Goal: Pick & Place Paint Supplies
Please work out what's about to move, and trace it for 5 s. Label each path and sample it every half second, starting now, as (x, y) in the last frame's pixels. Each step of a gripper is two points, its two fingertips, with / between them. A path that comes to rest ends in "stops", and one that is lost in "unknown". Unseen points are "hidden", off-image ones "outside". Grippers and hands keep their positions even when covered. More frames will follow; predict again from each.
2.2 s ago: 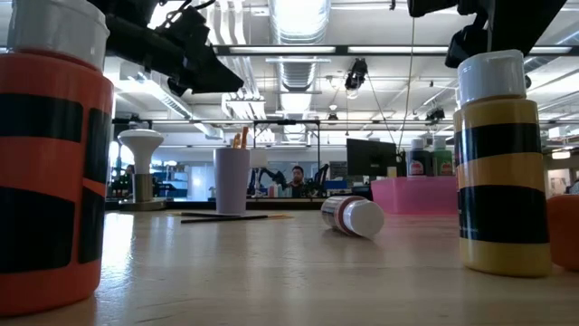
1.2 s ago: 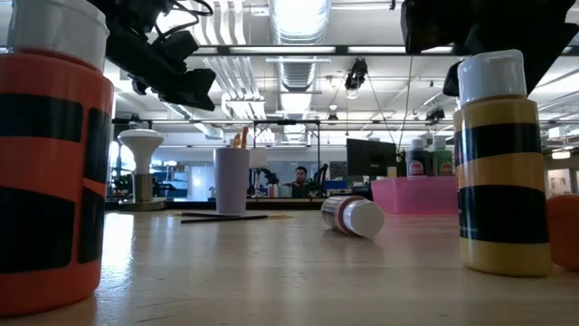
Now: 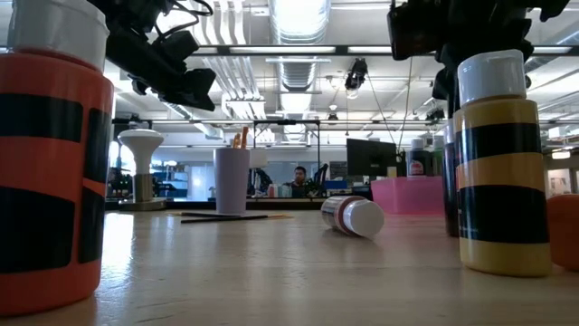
dark green paint bottle: (464, 177) hidden (457, 107) (446, 108) (448, 125) hidden hidden hidden hidden hidden hidden
robot's right gripper: (461, 143)/(457, 149) (469, 115)/(466, 122) (457, 80)/(459, 86) (442, 86)/(448, 89) (445, 110)/(453, 110) (465, 141)/(475, 140) (475, 159)/(486, 158) (471, 159)/(484, 159) (471, 168)/(487, 167) (477, 166)/(490, 164) (460, 112)/(466, 114)

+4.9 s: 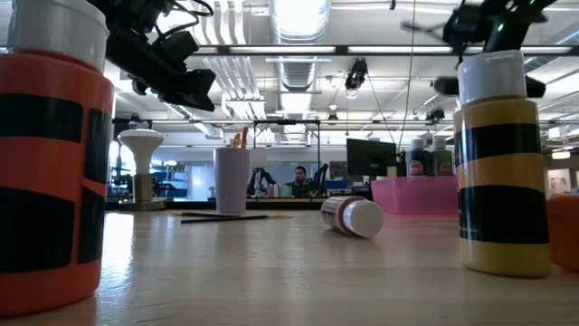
robot's right gripper: (468, 127)/(476, 127) (424, 36)/(425, 39) outside (407, 26)/(403, 36) outside outside outside outside outside outside outside

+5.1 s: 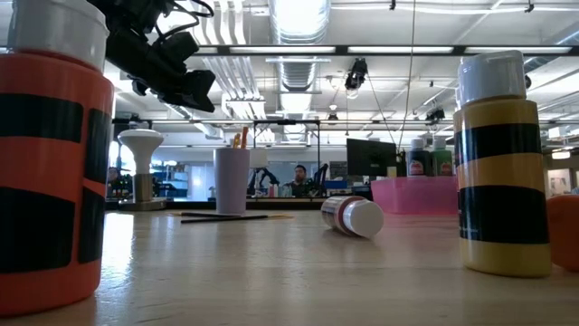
pink paint bottle with black stripes: hidden hidden hidden hidden hidden hidden hidden hidden (442, 128) (442, 152) (436, 171)
robot's right gripper: outside outside outside outside outside outside (530, 93)/(530, 101) (457, 96)/(463, 101) (439, 107)/(445, 109) (432, 134)/(439, 134) (428, 155)/(436, 155)

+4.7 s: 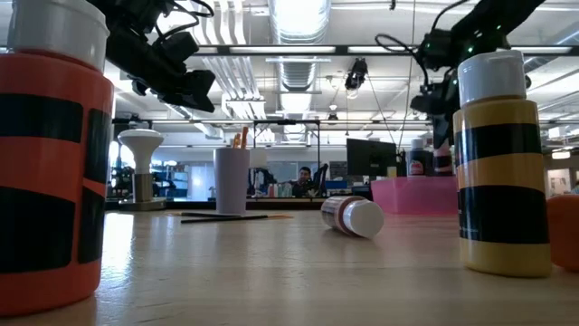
pink paint bottle with black stripes: (442, 161) (432, 177) (434, 182) (436, 186) stops
robot's right gripper: (436, 148)/(443, 148) (425, 162)/(432, 162) (427, 173)/(435, 173) (424, 164)/(438, 163) (419, 129)/(431, 134) (408, 79)/(412, 86) (379, 25)/(380, 30) outside (368, 12)/(368, 12) (438, 8)/(438, 8) outside

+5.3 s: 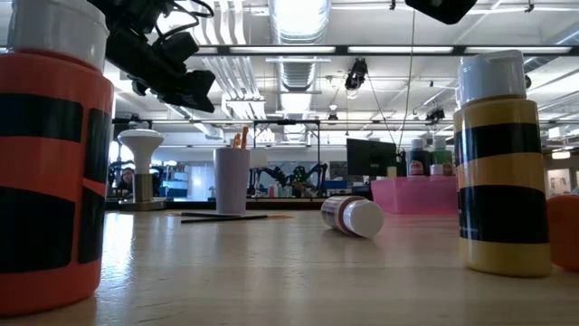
yellow paint bottle with black stripes: (501, 165) (501, 165) (501, 165) (501, 165) (501, 165) (499, 165) (505, 165) (508, 166) (464, 124) (400, 94) (390, 94)
rounded orange object: (577, 232) (577, 232) (577, 232) (577, 232) (577, 232) (577, 232) (577, 232) (575, 231) (564, 231) (560, 231) (566, 231)
robot's right gripper: outside outside/(449, 8) (520, 23)/(477, 44) outside/(460, 30) (528, 11)/(441, 51) (524, 63)/(445, 89) (527, 85)/(462, 104) (521, 91)/(473, 105) (480, 74)/(448, 83) (399, 57)/(390, 63) (390, 68)/(387, 72)

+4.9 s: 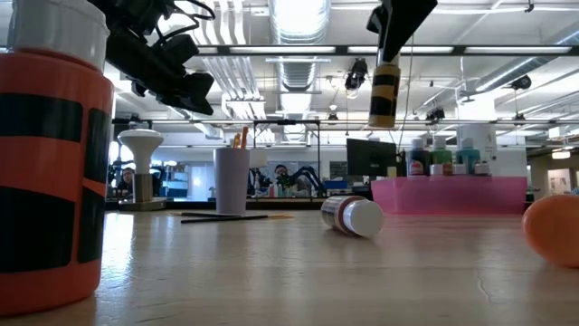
yellow paint bottle with black stripes: (385, 88) (412, 117) (409, 128) (402, 157) (399, 174) (398, 183) (400, 187) stops
rounded orange object: (564, 231) (577, 231) (570, 231) (573, 231) stops
robot's right gripper: (387, 62)/(383, 66) (409, 95)/(409, 97) (405, 110)/(408, 110) (393, 140)/(398, 139) (396, 172)/(401, 170) (394, 174)/(398, 171) (396, 177)/(402, 173) (397, 174)/(401, 171) (398, 174)/(405, 167) (397, 169)/(403, 163) (389, 122)/(394, 120)

